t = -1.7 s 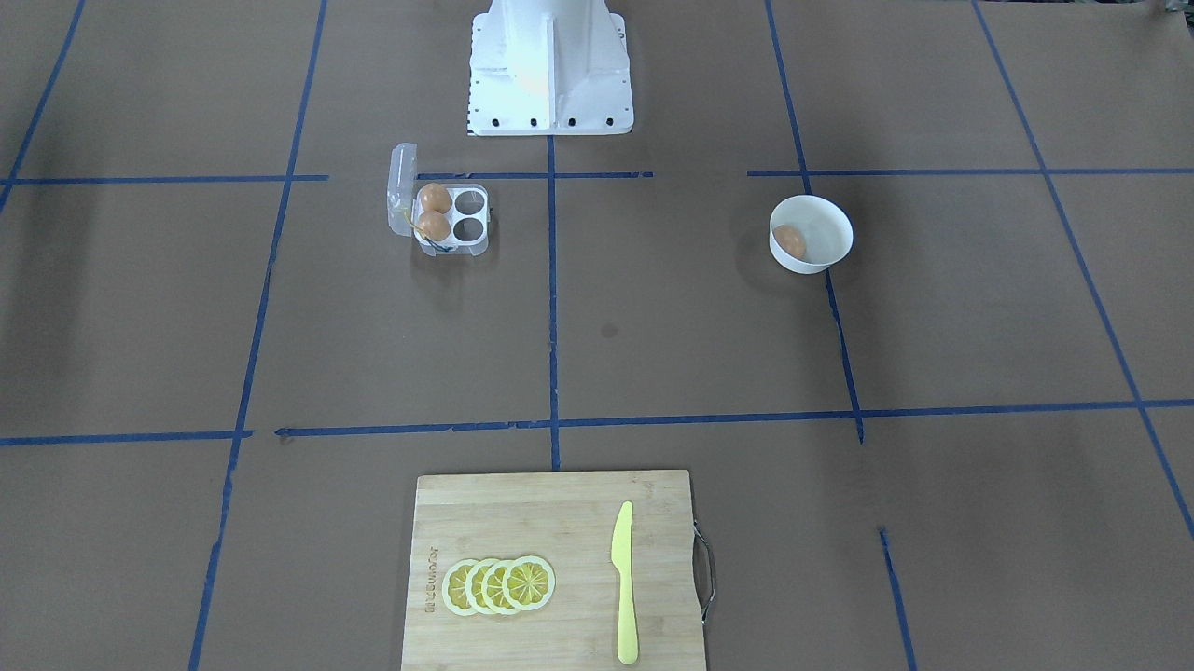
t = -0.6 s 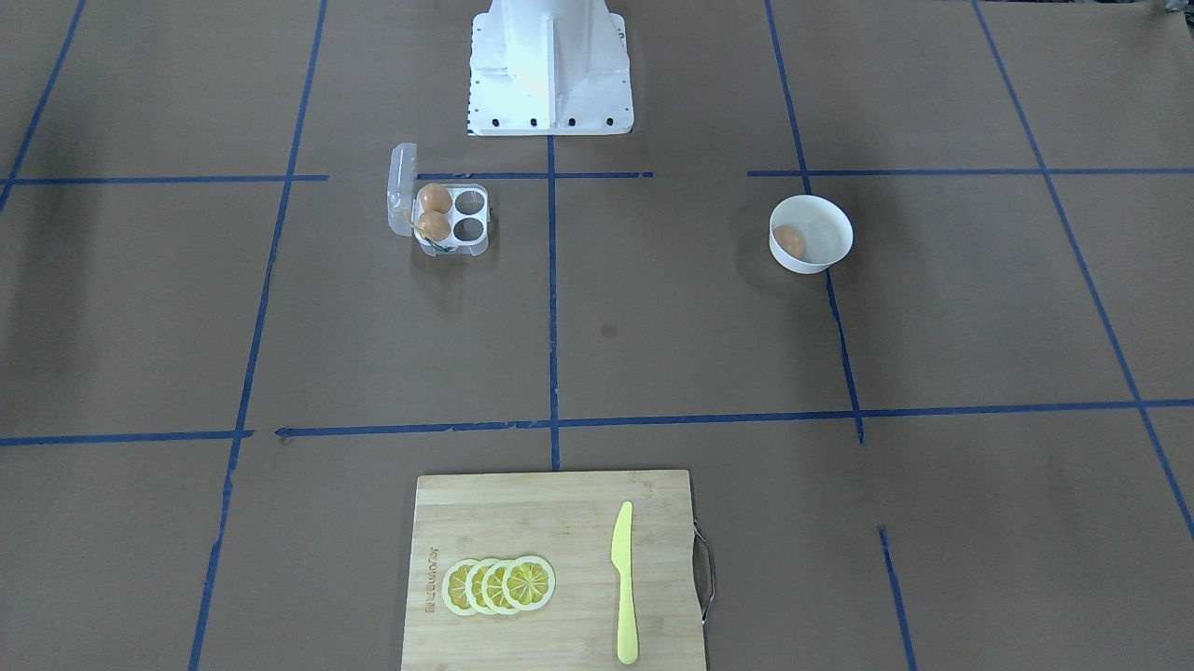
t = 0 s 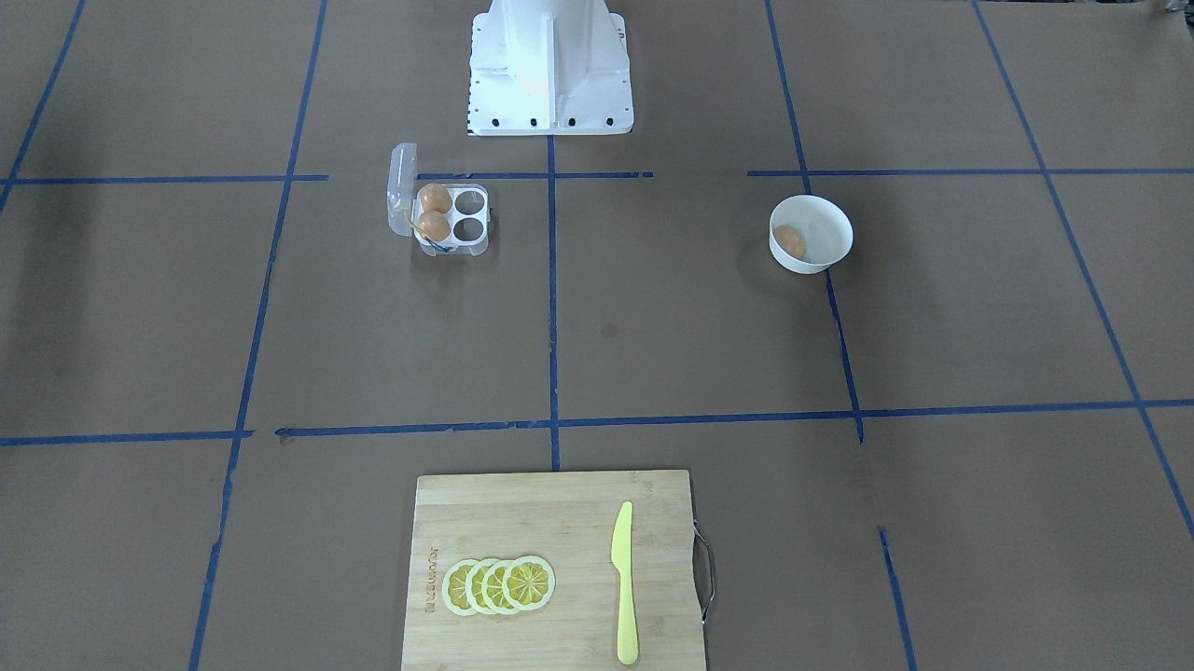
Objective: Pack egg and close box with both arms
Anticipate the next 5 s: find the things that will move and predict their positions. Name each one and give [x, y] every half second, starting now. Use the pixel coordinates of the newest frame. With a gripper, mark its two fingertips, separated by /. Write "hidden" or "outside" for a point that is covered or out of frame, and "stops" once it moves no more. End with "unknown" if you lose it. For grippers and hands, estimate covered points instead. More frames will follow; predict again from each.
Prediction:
robot's left gripper: outside outside/[1182, 268] [1059, 249]/[990, 232] [894, 233]/[854, 234] [838, 229]/[803, 234] [821, 242]/[787, 248] [816, 241]/[781, 247] [811, 240]/[779, 245] [811, 241]/[782, 246] [813, 246]/[787, 249] [815, 241]/[785, 239]

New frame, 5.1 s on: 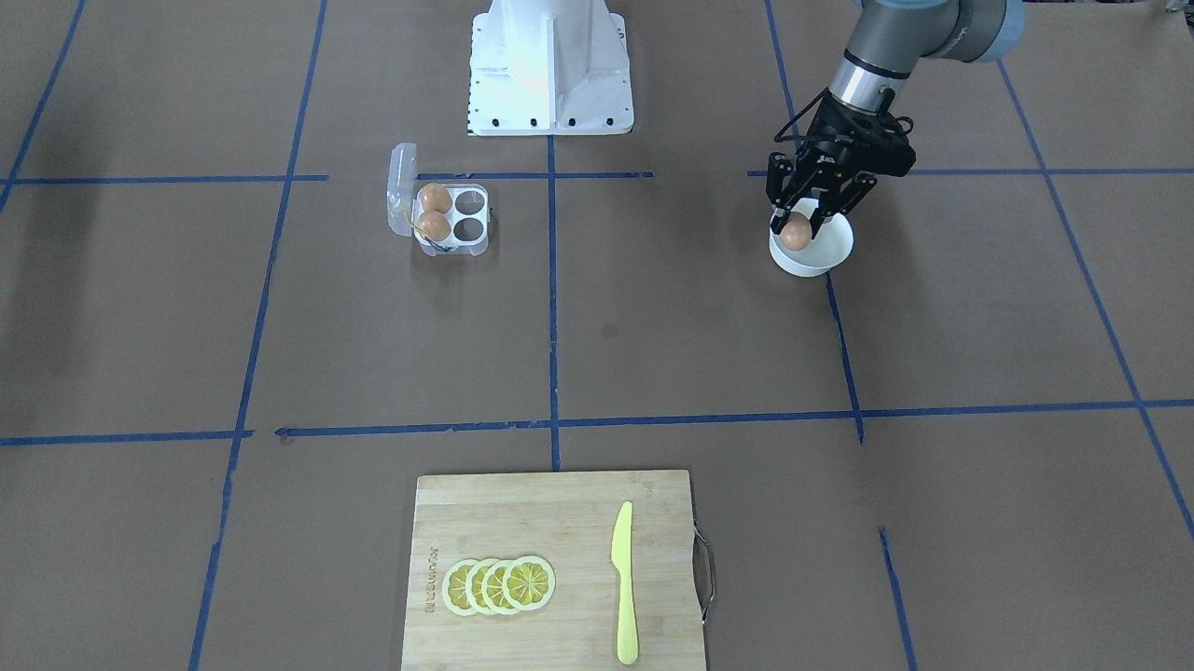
brown egg: [797, 231] [679, 226] [591, 223] [521, 222] [461, 222] stops
robot's left gripper: [807, 237]/[777, 232] [712, 236]/[681, 217] [577, 238]/[553, 211] [488, 239]/[470, 214] [468, 238]/[451, 213] [473, 232]/[456, 206] [482, 231]/[453, 187] [502, 241]/[470, 190] [637, 299]/[588, 249] [924, 329]/[837, 297] outside/[1120, 325]

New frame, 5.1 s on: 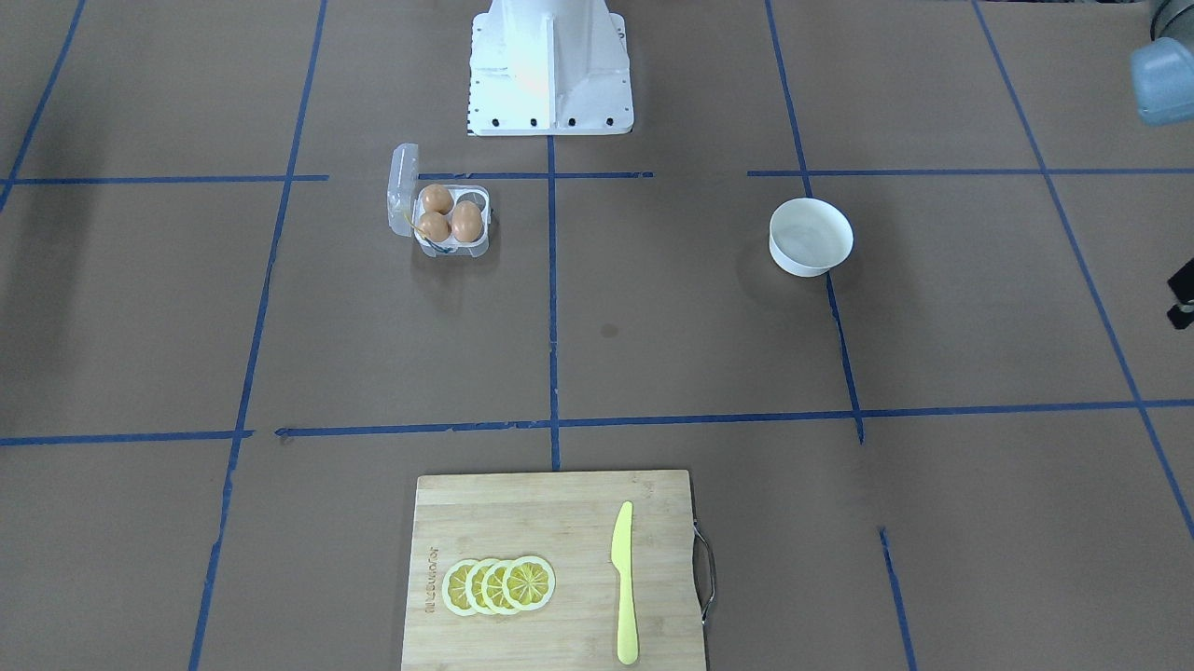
robot's left gripper: outside/[1170, 322] outside outside outside outside outside outside outside stops
robot's right gripper: outside outside outside [77, 258]/[59, 261] [252, 235]/[250, 235] [398, 214]/[398, 214] [474, 194]/[473, 194] [447, 218]/[418, 220] [305, 254]/[236, 261] [57, 282]/outside outside

